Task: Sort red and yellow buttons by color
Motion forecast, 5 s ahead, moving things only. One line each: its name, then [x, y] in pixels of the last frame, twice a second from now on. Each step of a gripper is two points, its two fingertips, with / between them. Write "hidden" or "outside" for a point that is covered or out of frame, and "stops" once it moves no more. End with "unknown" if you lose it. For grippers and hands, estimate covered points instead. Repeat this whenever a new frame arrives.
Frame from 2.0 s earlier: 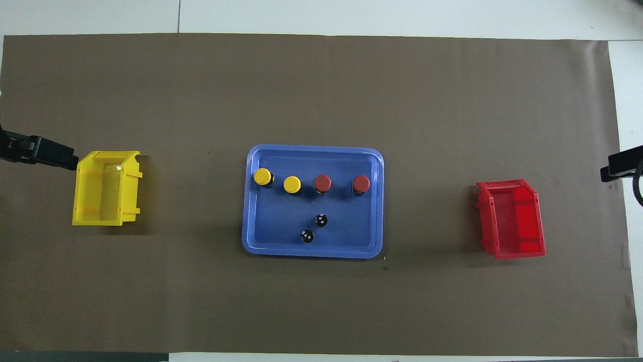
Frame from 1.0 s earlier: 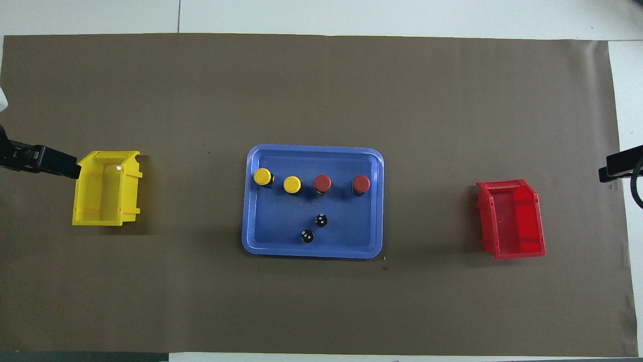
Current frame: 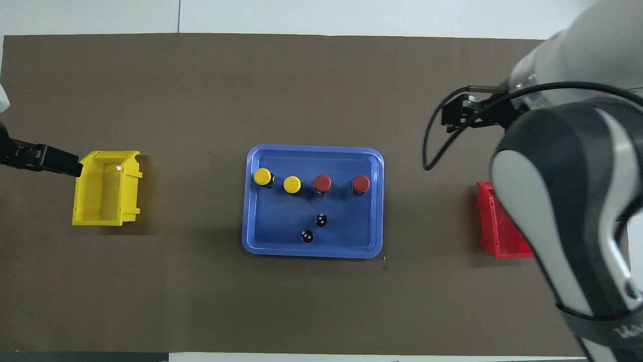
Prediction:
red button: [361, 185] [361, 185] [361, 185] [361, 185] hidden hidden hidden [466, 170] [508, 195] [528, 217] [521, 224]
robot's left gripper: [76, 171]/[21, 164] [76, 171]/[21, 164] [67, 168]/[11, 167] [66, 168]/[10, 166] [67, 168]/[10, 166] [67, 168]/[11, 167] [86, 160]/[31, 158] [214, 166]/[166, 165] [272, 174]/[233, 174] [270, 175]/[238, 175] [271, 176]/[240, 176]
robot's right gripper: [502, 132]/[450, 127] [392, 155]/[351, 151] [386, 178]/[351, 175] [381, 180]/[347, 178] [379, 182]/[349, 180] [373, 182]/[352, 180] [370, 180]/[354, 179] [419, 161]/[401, 160] [518, 188]/[499, 189] [544, 211]/[525, 212] [530, 217]/[513, 218]

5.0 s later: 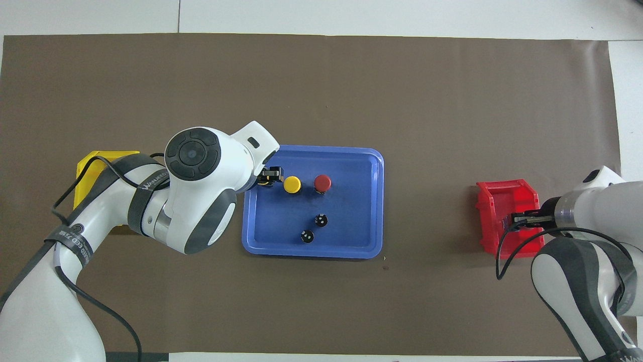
red button: [520, 224] [515, 232] [515, 236] [514, 236] [514, 236] hidden [514, 236] stops
yellow button: [263, 177] hidden hidden hidden [214, 173] [132, 171] [81, 171] [89, 185] [100, 198] [102, 202] [102, 203]
robot's left gripper: [271, 176]/[240, 176] [273, 177]/[246, 177] [273, 177]/[247, 177] [269, 176]/[253, 177] [242, 170]/[223, 171] [114, 168]/[93, 167] [73, 168]/[53, 167] [86, 182]/[68, 181] [103, 198]/[87, 197] [105, 202]/[89, 200] [106, 200]/[75, 198]
robot's right gripper: [529, 217]/[512, 218] [519, 225]/[502, 226] [518, 228]/[502, 229] [522, 228]/[503, 230] [531, 219]/[508, 221] [523, 176]/[489, 179] [382, 138]/[349, 135] [340, 153]/[310, 150] [338, 170]/[309, 167] [340, 176]/[312, 174] [337, 181]/[310, 178]

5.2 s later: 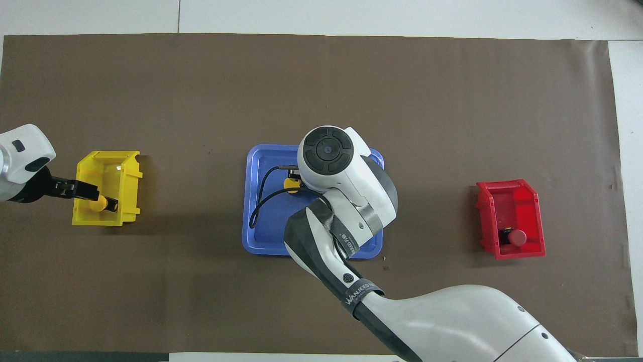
red button: hidden hidden hidden [503, 175] [521, 196] [515, 203] [512, 207] stops
yellow button: [292, 185] [292, 185] [292, 185] [292, 185] [292, 185] [292, 185] hidden hidden hidden hidden [243, 170]
robot's left gripper: [93, 196]/[54, 193] [43, 186]/outside [64, 155]/[10, 144] [86, 150]/[32, 141] [246, 146]/[201, 149] [303, 182]/[266, 186] [309, 185]/[276, 190] [307, 179]/[278, 185] [303, 180]/[278, 185] [298, 182]/[282, 185] [252, 164]/[233, 167]
robot's right gripper: [335, 182]/[308, 179] [331, 183]/[315, 182] [394, 153]/[376, 152] [524, 176]/[505, 177] [524, 190]/[508, 192] [526, 198]/[510, 200] [519, 203]/[504, 205] [515, 207]/[499, 209] [528, 198]/[501, 202] [562, 176]/[522, 182] outside/[589, 166]

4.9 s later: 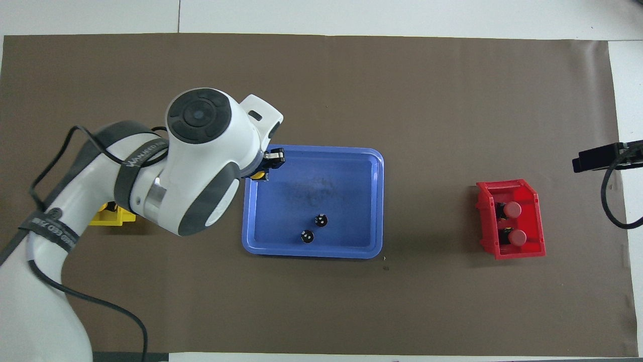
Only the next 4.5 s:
yellow button: [258, 173] [127, 144] [78, 149] [94, 160] [102, 167] stops
robot's left gripper: [264, 167]/[246, 171] [128, 139]/[108, 140] [76, 141]/[57, 144] [93, 156]/[75, 158] [103, 164]/[86, 166] [111, 165]/[86, 167] [98, 145]/[55, 146] [65, 141]/[13, 136] [73, 148]/[20, 139] [86, 148]/[34, 138]
robot's right gripper: [634, 160]/[580, 165] outside/[607, 165] outside/[614, 167] outside/[607, 168] outside/[603, 169] stops

